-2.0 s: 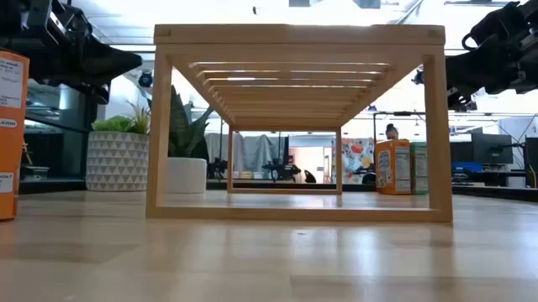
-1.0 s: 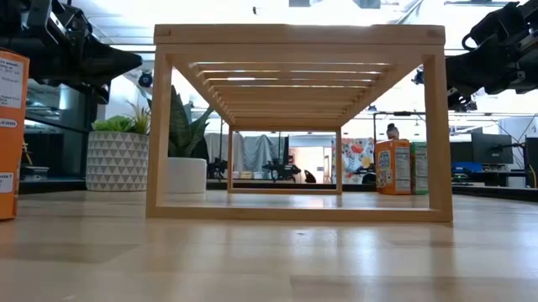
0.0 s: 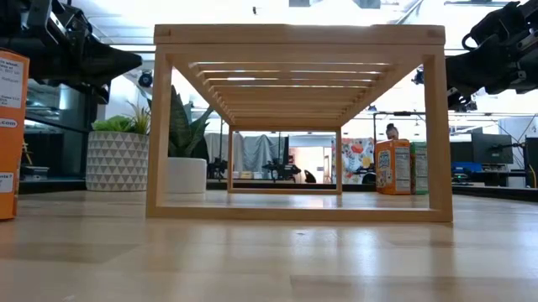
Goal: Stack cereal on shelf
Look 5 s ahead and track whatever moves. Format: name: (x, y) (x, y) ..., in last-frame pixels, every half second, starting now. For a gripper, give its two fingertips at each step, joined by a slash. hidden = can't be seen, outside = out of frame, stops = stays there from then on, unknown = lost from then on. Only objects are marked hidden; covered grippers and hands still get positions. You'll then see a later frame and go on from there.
right gripper: (423, 70)/(425, 75) (423, 70)/(425, 75) (423, 70)/(425, 75) (423, 70)/(425, 75) (427, 46)/(428, 50) (431, 16)/(433, 20) (409, 57)/(419, 58) (385, 109)/(403, 108) (381, 135)/(403, 133) (380, 147)/(407, 144) (381, 155)/(409, 151)

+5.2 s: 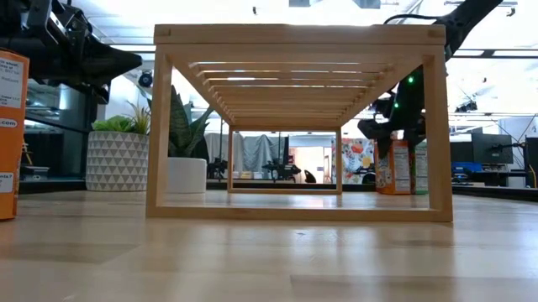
orange Frosted Mini-Wheats cereal box: (393, 167) (380, 144) hidden hidden hidden hidden hidden hidden hidden hidden hidden
right gripper: (382, 159)/(409, 154) (375, 133)/(395, 128) (357, 57)/(376, 55) (331, 67)/(350, 67) (325, 78)/(344, 78) (324, 81)/(343, 81) (323, 80)/(345, 80) (325, 72)/(351, 72) (342, 56)/(364, 56) (347, 64)/(362, 64) (338, 78)/(348, 78)

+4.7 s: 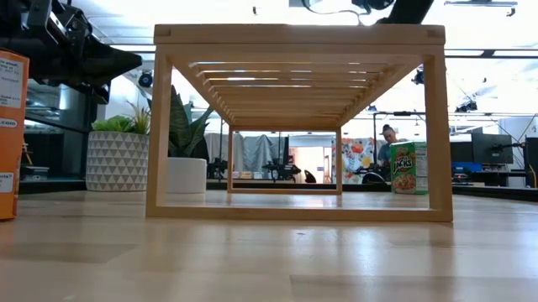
left gripper: (141, 59)/(141, 63) (141, 59)/(141, 63) (141, 59)/(141, 63) (141, 59)/(141, 63) (140, 50)/(141, 54) (139, 36)/(139, 40) (128, 14)/(140, 21) outside outside outside (0, 71)/(25, 80)
right gripper: (343, 71)/(356, 71) (335, 83)/(343, 83) (333, 83)/(341, 83) (362, 61)/(369, 62) (382, 35)/(387, 37) (381, 17)/(383, 20) (380, 6)/(381, 10) (376, 10)/(378, 14) (374, 13)/(376, 17) stops

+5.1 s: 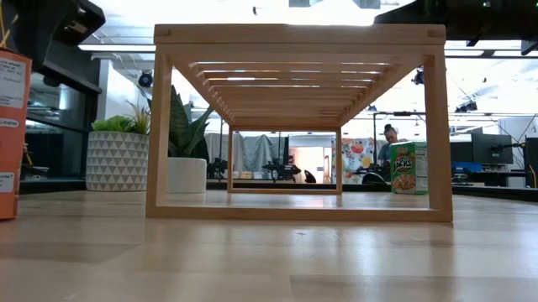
orange cereal box with white labels: (9, 135) (13, 135) (80, 91) (147, 46) (214, 2) hidden hidden hidden hidden hidden hidden
left gripper: (0, 71)/(25, 80) (0, 92)/(28, 99) outside outside outside (248, 55)/(265, 55) (254, 66)/(271, 66) (262, 74)/(279, 74) (266, 78)/(283, 78) (266, 79)/(283, 79) (265, 79)/(287, 79)

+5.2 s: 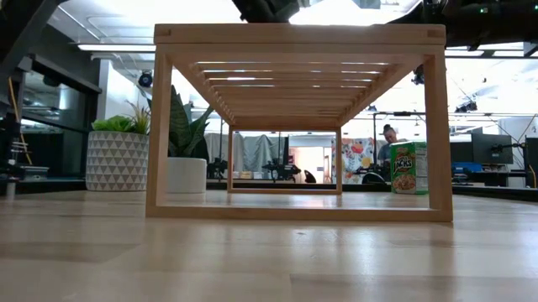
left gripper: (265, 79)/(290, 79) (257, 72)/(287, 72) (249, 65)/(284, 65) (243, 57)/(273, 57) (240, 53)/(255, 53) (246, 64)/(252, 66) (258, 70)/(263, 72) (261, 72)/(266, 74) stops
right gripper: (380, 27)/(382, 31) (381, 28)/(383, 32) (383, 29)/(384, 34) (384, 31)/(386, 35) (385, 32)/(387, 37) (387, 35)/(388, 39) (387, 35)/(388, 39) (387, 44)/(389, 47) (387, 58)/(390, 61) (386, 85)/(390, 87) (382, 99)/(386, 101)

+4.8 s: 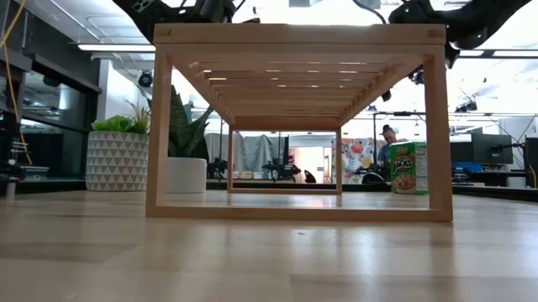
green Apple Jacks cereal box: (410, 168) (410, 168) (410, 168) (410, 168) (410, 168) (410, 168) (411, 168) (416, 153) (423, 85) (387, 20) (346, 29)
left gripper: (261, 73)/(266, 75) (266, 76)/(271, 78) (255, 66)/(260, 68) (244, 57)/(249, 59) (201, 35)/(202, 39) (197, 26)/(197, 30) (197, 26)/(197, 30) (196, 26)/(196, 30) (194, 26)/(194, 31) (190, 29)/(190, 33) (184, 34)/(184, 38)
right gripper: (383, 98)/(388, 100) (379, 100)/(383, 102) (381, 95)/(385, 97) (382, 89)/(386, 92) (386, 109)/(404, 109) (390, 141)/(414, 137) (394, 158)/(423, 154) (404, 147)/(427, 143) (415, 79)/(438, 74) (378, 10)/(408, 8) (336, 23)/(360, 21)

